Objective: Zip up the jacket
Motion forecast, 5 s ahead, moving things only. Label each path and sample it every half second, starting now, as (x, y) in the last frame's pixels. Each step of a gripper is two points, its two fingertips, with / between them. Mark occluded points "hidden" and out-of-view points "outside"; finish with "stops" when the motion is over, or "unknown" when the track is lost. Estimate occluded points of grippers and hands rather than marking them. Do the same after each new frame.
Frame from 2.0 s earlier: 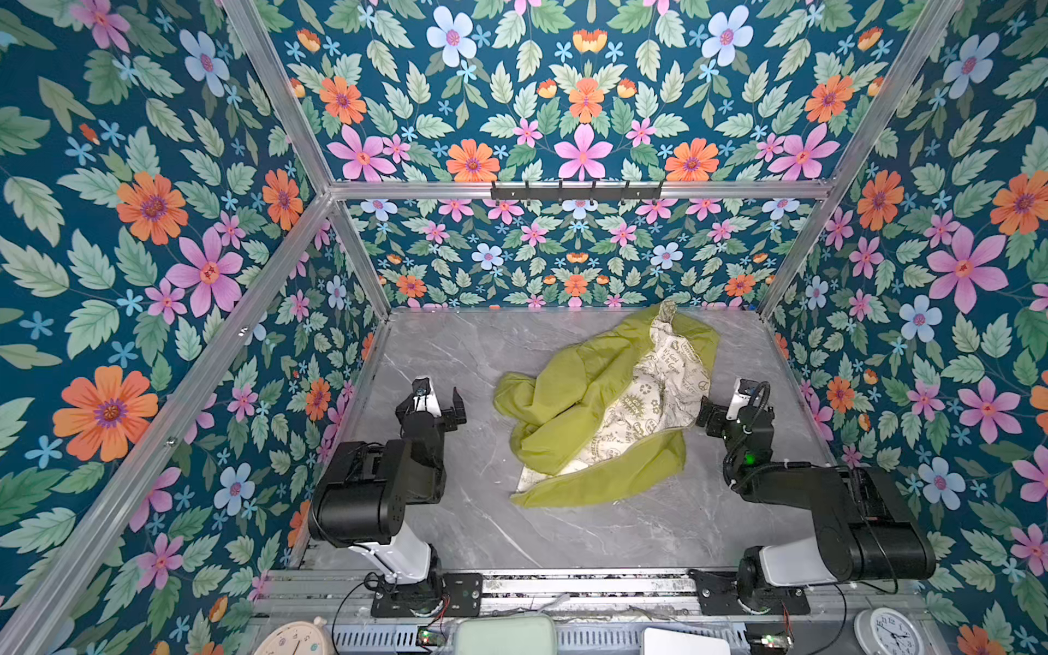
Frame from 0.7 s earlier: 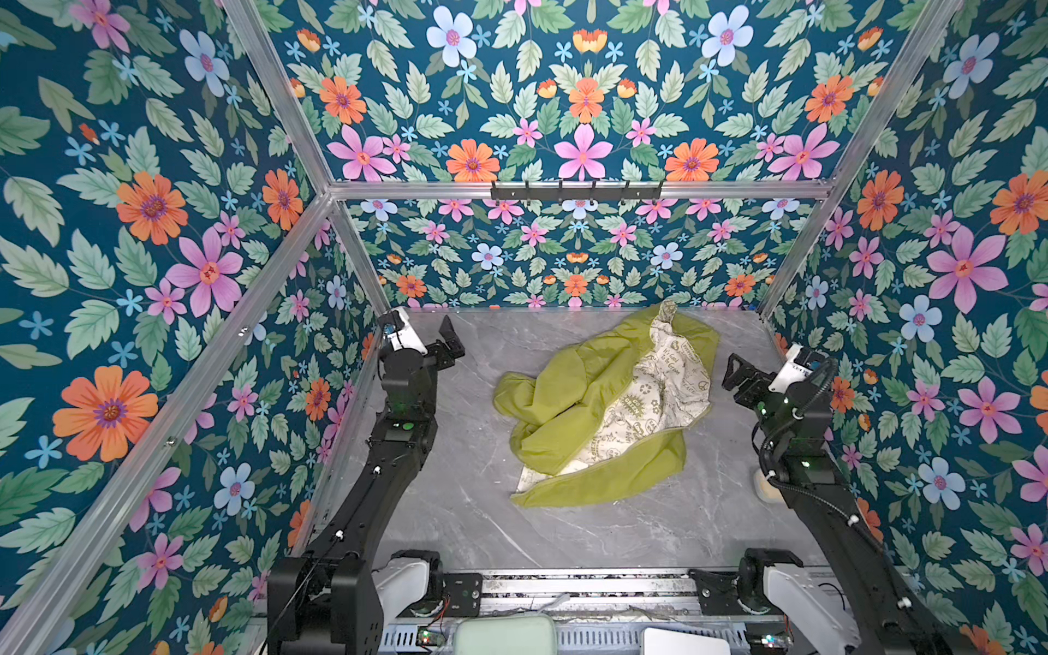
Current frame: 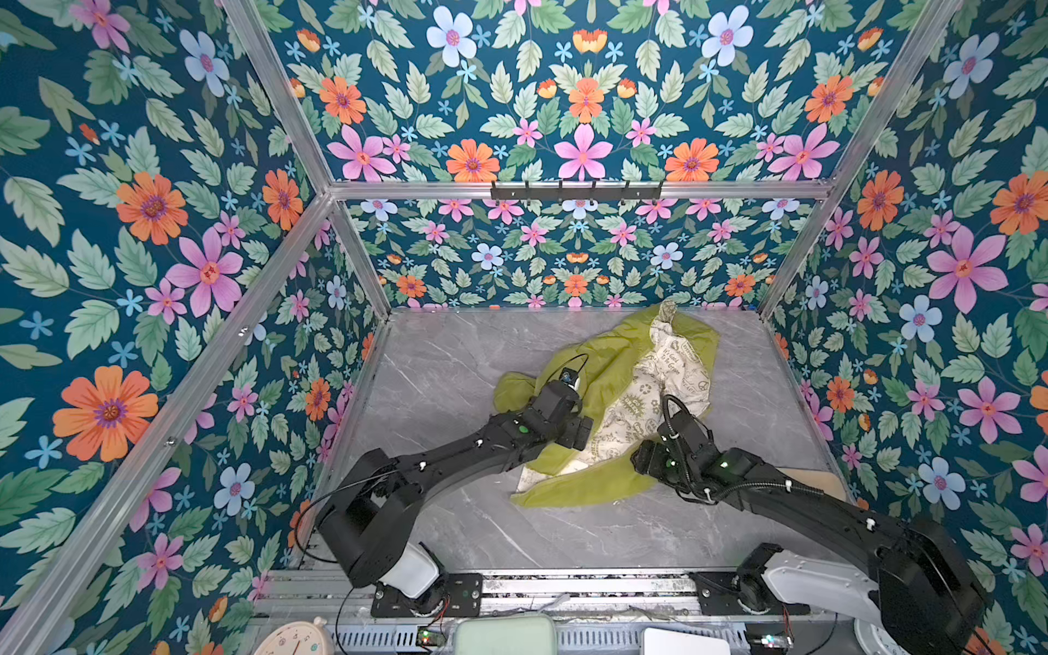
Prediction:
green jacket with printed lining: (609, 409) (606, 398) (598, 389) (591, 398) stops
robot's left gripper: (550, 410)/(587, 424) (560, 399)/(560, 399) (534, 356)/(535, 356) (483, 373)/(521, 365) (490, 387)/(529, 378) (538, 398)/(569, 395) (587, 407)/(609, 413) (601, 394)/(602, 394) (539, 405)/(555, 405) (519, 405)/(536, 403) (515, 401)/(534, 398)
robot's right gripper: (632, 459)/(660, 472) (642, 429)/(643, 429) (644, 343)/(657, 345) (610, 435)/(641, 437) (595, 441)/(615, 442) (655, 454)/(656, 455) (650, 449)/(674, 460) (638, 413)/(654, 422) (633, 395)/(654, 405) (640, 403)/(641, 403) (622, 386)/(643, 392)

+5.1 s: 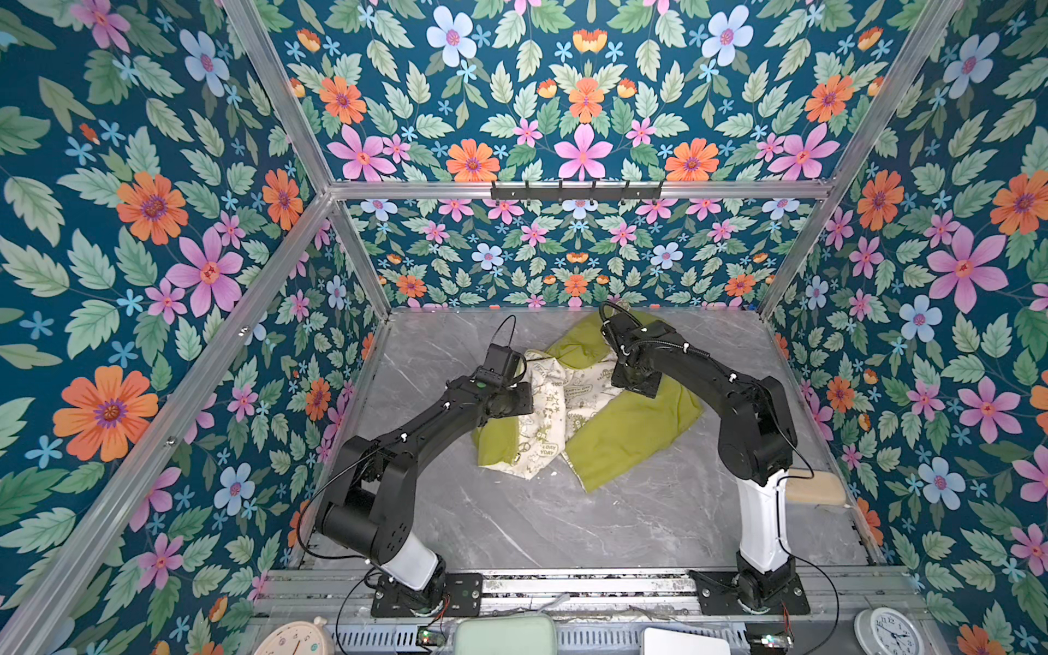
robot's left gripper: (515, 404)/(533, 402) (513, 407)/(532, 404) (510, 383)/(530, 380) (526, 414)/(548, 413) (574, 430)/(594, 431) (551, 423)/(572, 422) (510, 402)/(529, 394) (514, 434)/(533, 426) (544, 436)/(561, 431) (563, 428)/(576, 421) (560, 434)/(569, 428)
robot's right gripper: (626, 385)/(648, 391) (640, 395)/(646, 397) (581, 381)/(582, 381) (669, 416)/(674, 418) (646, 459)/(671, 470) (635, 472)/(640, 474) (576, 386)/(577, 386) (602, 437)/(624, 440) (589, 454)/(601, 458) (582, 438)/(583, 438) (573, 431)/(574, 431)

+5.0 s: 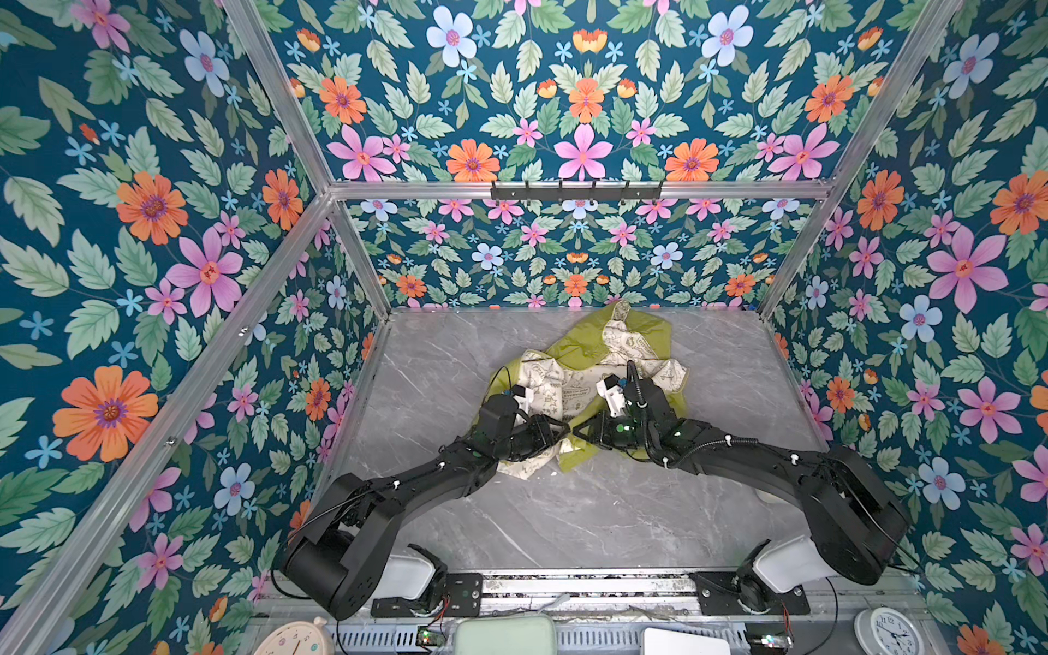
robot's left gripper: (560, 434)/(569, 428) (558, 433)/(564, 426) (565, 414)/(566, 414) (568, 422)/(568, 422) (584, 428)/(584, 428) (580, 433)/(590, 425) (559, 439)/(570, 431) (563, 455)/(572, 448) (554, 454)/(569, 441) (564, 438)/(565, 437) (566, 438)/(566, 438)

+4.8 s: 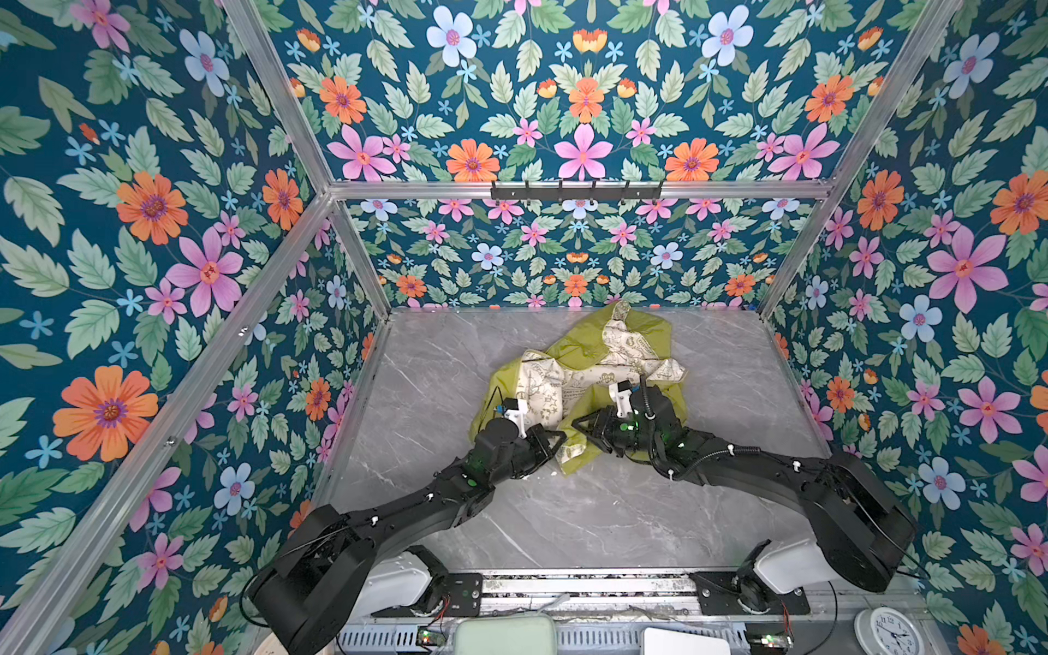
robot's left gripper: (565, 437)/(566, 437) (566, 440)/(566, 440) (566, 446)/(568, 444) (554, 444)/(562, 436) (550, 447)/(559, 439) (552, 438)/(559, 431) (544, 442)/(554, 430) (556, 428)/(557, 428) (572, 415)/(572, 415) (581, 417)/(581, 417) (577, 428)/(583, 422)
robot's right gripper: (572, 424)/(577, 429) (573, 444)/(581, 452) (568, 443)/(570, 446) (569, 442)/(569, 443) (566, 444)/(566, 445) (562, 441)/(562, 441) (561, 436)/(561, 436) (560, 433)/(560, 434) (567, 428)/(573, 436) (572, 430)/(577, 436) (575, 433)/(575, 433)

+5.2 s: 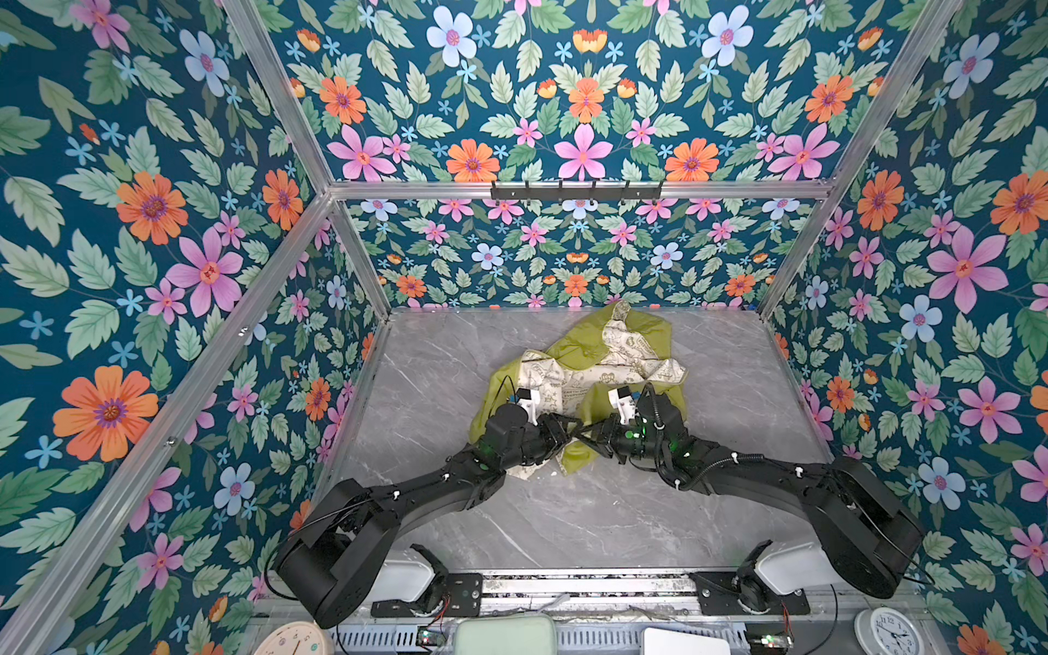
robot's left gripper: (575, 432)/(582, 424) (526, 426)/(539, 413) (488, 476)/(505, 461) (489, 465)/(507, 450) (502, 448)/(511, 441) (505, 443)/(508, 440) (501, 463)/(517, 447) (507, 451)/(519, 441) (508, 455)/(522, 442) (520, 450)/(526, 442) (523, 445)/(523, 445)
robot's right gripper: (575, 433)/(575, 434) (571, 435)/(571, 436) (550, 438)/(550, 438) stops

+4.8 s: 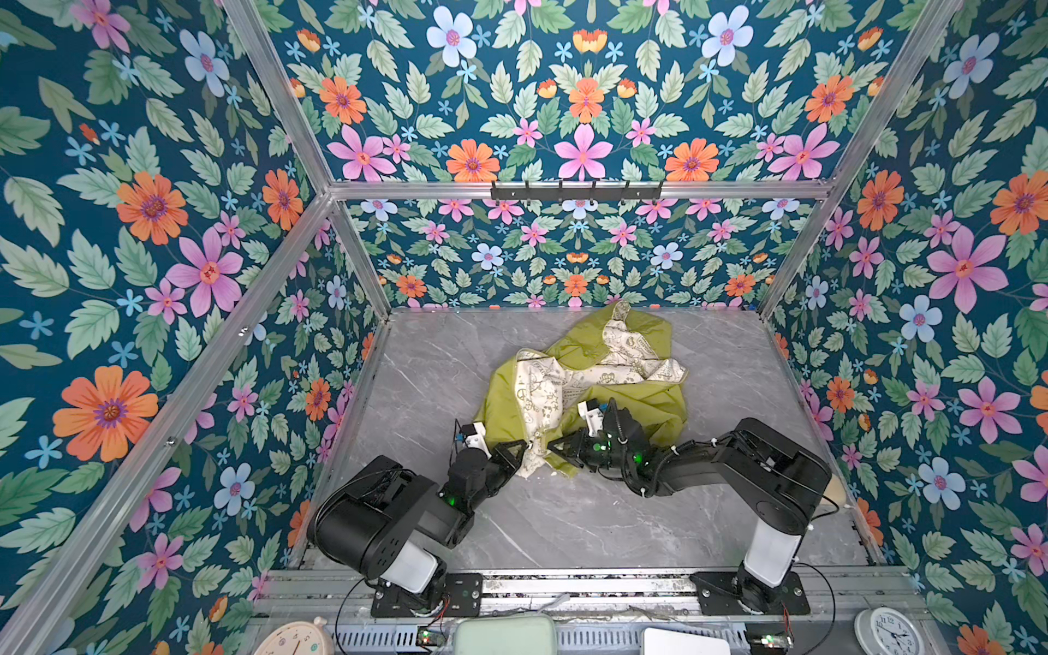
robot's left gripper: (521, 446)/(523, 443) (527, 440)/(527, 440) (535, 434)/(535, 434) (530, 424)/(530, 424) stops
robot's right gripper: (549, 446)/(549, 446) (549, 442)/(549, 443) (551, 437)/(551, 437) (550, 424)/(550, 424) (550, 424)/(550, 424) (553, 418)/(553, 418) (549, 417)/(549, 417) (544, 419)/(544, 419) (543, 421)/(543, 421) (544, 427)/(544, 427) (542, 432)/(542, 432)

